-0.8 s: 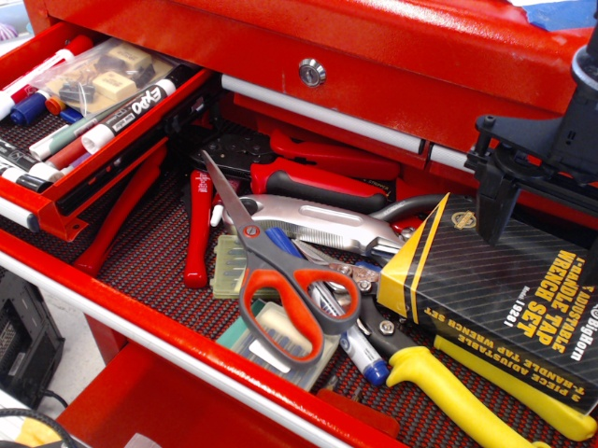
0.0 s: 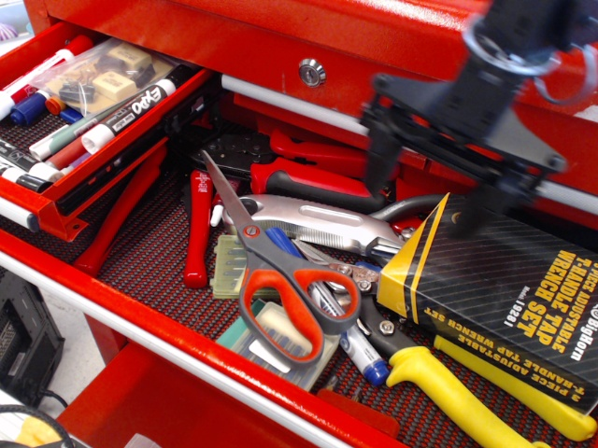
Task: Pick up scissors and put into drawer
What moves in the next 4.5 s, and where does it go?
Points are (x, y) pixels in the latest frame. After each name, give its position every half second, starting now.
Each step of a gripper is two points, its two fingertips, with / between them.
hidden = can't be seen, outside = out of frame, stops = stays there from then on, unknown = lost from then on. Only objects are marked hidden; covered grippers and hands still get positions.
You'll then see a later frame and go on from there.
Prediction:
gray and orange scissors: (278, 274) (277, 275) (277, 276) (279, 277) (285, 278) (273, 246) (253, 234) (175, 178) (59, 91) (12, 62)
blue whiteboard marker: (327, 305) (327, 306) (327, 307) (325, 310) (317, 315) (298, 303) (317, 303) (324, 303) stops
black robot gripper: (373, 191)/(463, 234) (312, 219)/(396, 245) (251, 247)/(329, 255) (234, 261)/(305, 259) (235, 254)/(290, 252) (229, 220)/(280, 226) (232, 207)/(270, 214) (169, 154)/(200, 161) (63, 75)/(91, 82) (29, 59)/(53, 68)

